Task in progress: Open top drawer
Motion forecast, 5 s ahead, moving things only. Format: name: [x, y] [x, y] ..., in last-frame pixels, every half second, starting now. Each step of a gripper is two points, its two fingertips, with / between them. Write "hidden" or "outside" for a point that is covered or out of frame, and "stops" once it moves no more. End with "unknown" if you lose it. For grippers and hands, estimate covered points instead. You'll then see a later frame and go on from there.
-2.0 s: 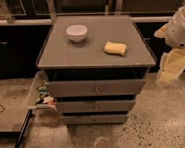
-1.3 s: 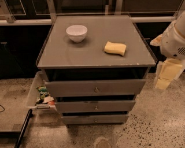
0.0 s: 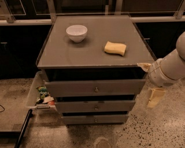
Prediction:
robot gripper with yellow fingers: [137, 64]/[150, 108] [132, 68]/[142, 108] [126, 71]/[135, 109] [122, 73]/[129, 109] [121, 73]/[128, 107] [119, 72]/[125, 105] [118, 72]/[123, 103] [117, 76]/[119, 97] [117, 78]/[117, 90] stops

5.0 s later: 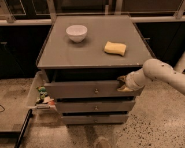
grey wooden drawer: [95, 84] [95, 84] [95, 85] [95, 86] [96, 87] [96, 88] [96, 88] [96, 88] [96, 88] [96, 90] [96, 92]
robot gripper with yellow fingers: [117, 79]/[117, 90] [117, 79]/[117, 90] [117, 81]/[118, 91] [118, 82]/[119, 93] [119, 84]/[120, 95] [119, 85]/[120, 96] [119, 85]/[120, 96] [120, 85]/[122, 100] [121, 83]/[128, 110] [122, 87]/[125, 104] [123, 91]/[125, 103]

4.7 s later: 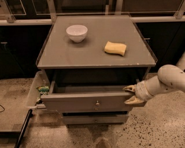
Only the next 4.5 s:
grey wooden drawer: [96, 91] [96, 92] [96, 93] [96, 93] [96, 93] [96, 95] [96, 100] [96, 106] stops
robot gripper with yellow fingers: [123, 89]/[124, 103] [123, 91]/[125, 104] [124, 94]/[126, 105] [124, 94]/[126, 107] [123, 94]/[128, 112] [126, 96]/[137, 124] [132, 107]/[138, 124] [136, 118]/[139, 126] [137, 116]/[141, 130] [136, 111]/[145, 133]

